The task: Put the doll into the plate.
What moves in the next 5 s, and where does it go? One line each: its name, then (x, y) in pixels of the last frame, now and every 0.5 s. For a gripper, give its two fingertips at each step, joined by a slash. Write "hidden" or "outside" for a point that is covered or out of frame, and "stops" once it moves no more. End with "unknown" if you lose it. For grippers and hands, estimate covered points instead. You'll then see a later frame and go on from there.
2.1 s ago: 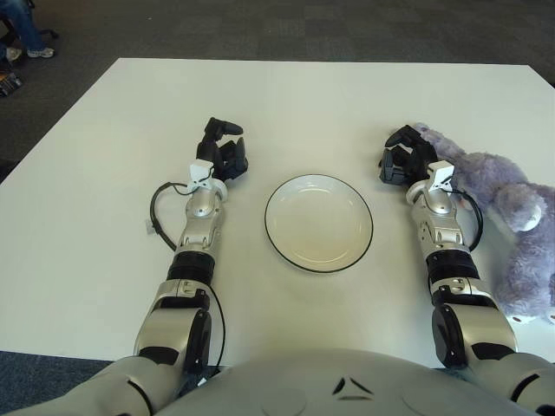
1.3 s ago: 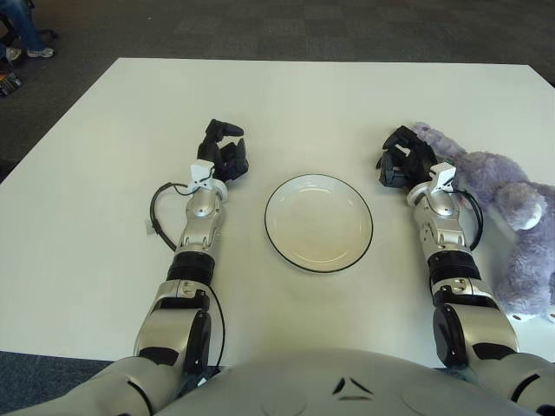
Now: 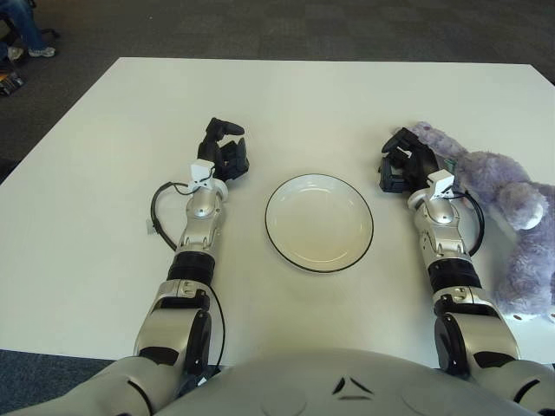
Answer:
right gripper: (384, 159)/(382, 152) (382, 156)/(386, 144) (391, 150)/(398, 136) (400, 145)/(411, 129) (406, 143)/(422, 120) (411, 148)/(434, 112) (417, 156)/(446, 107) (429, 179)/(459, 113) (452, 198)/(486, 121) (470, 205)/(510, 122) (480, 196)/(522, 113)

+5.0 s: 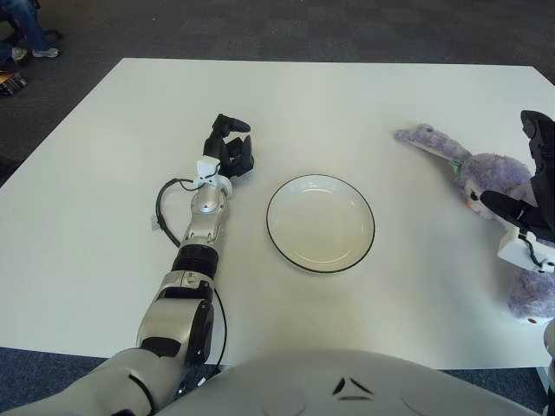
purple plush rabbit: (516, 209) (516, 209) (516, 209) (516, 209) (516, 209) (516, 209) (518, 207) (521, 204) (526, 198) (528, 194) (527, 193)
right gripper: (480, 196)/(522, 113) (478, 190)/(523, 111) (476, 183)/(524, 110) (474, 184)/(521, 113) (476, 190)/(521, 118) (485, 201)/(528, 129) (489, 214)/(530, 141) (488, 220)/(527, 151) (489, 219)/(528, 154) (489, 215)/(526, 152) (486, 209)/(523, 151)

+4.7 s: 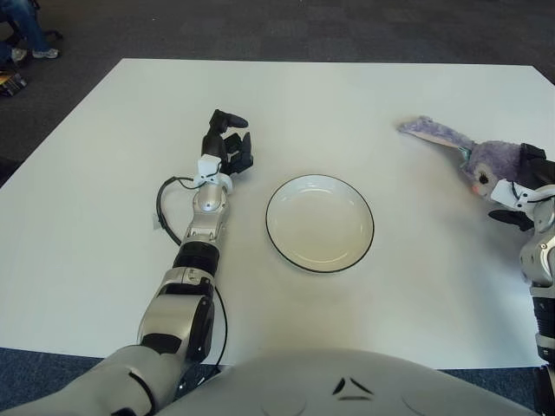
purple plush rabbit: (527, 193) (527, 193) (524, 196) (521, 198) (519, 199) (519, 199) (517, 198) (506, 193) (496, 190) (485, 178) (471, 166)
right gripper: (488, 213)/(524, 151) (485, 206)/(523, 151) (484, 194)/(518, 153) (478, 192)/(515, 157) (473, 190)/(513, 160) (473, 190)/(513, 160) (479, 186)/(510, 157) (473, 181)/(491, 150) (467, 176)/(480, 146) (463, 160)/(477, 135) (457, 146)/(474, 123)

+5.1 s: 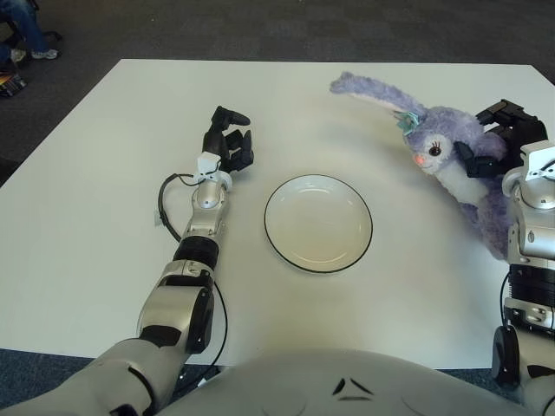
purple plush rabbit: (468, 164) (452, 148) (436, 131) (423, 109) (413, 92) (405, 87) (389, 88) (373, 88) (361, 94) (353, 100) (347, 106)
right gripper: (456, 143)/(473, 121) (454, 128)/(470, 107) (454, 109)/(469, 91) (462, 78)/(472, 69) (467, 54)/(473, 51) (459, 43)/(464, 41) (439, 41)/(445, 37) (420, 38)/(426, 33) (404, 46)/(410, 38) (393, 56)/(400, 48) (387, 65)/(393, 57)

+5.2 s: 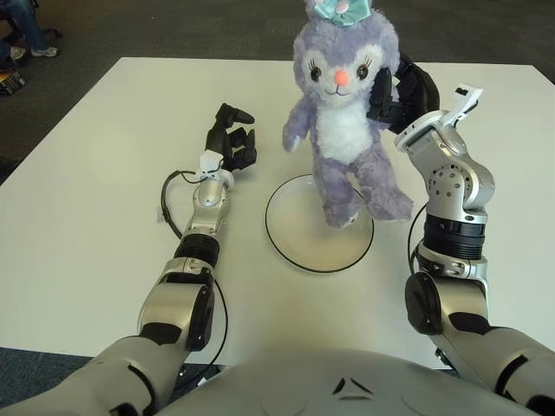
purple plush rabbit: (345, 108) (346, 114) (345, 122) (310, 141) (303, 134) stops
right gripper: (385, 68)/(390, 61) (382, 78)/(387, 68) (382, 88)/(382, 73) (376, 96)/(358, 114) (374, 106)/(347, 134) (372, 113)/(346, 140) (369, 119)/(346, 148) (373, 129)/(359, 144) (376, 144)/(371, 132) (377, 157)/(365, 127) (382, 163)/(365, 119)

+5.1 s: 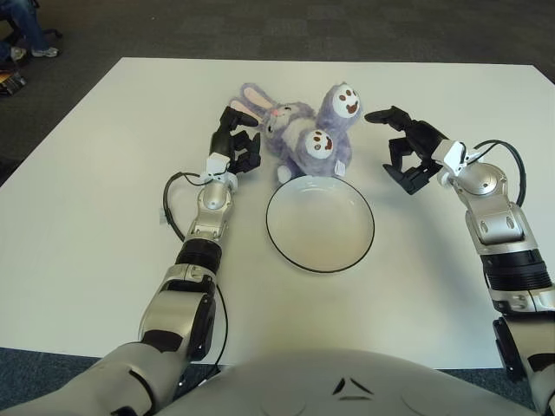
left gripper: (258, 133)/(258, 124) (262, 145)/(255, 129) (265, 148)/(255, 112) (249, 146)/(246, 80) (247, 137)/(250, 51) (254, 133)/(263, 46) (260, 139)/(280, 59) (267, 145)/(297, 73) (271, 152)/(305, 87) (275, 158)/(311, 100) (277, 161)/(313, 104)
right gripper: (383, 165)/(365, 117) (378, 172)/(368, 119) (392, 173)/(392, 127) (398, 171)/(405, 131) (401, 169)/(409, 133) (398, 170)/(405, 135) (398, 170)/(404, 136) stops

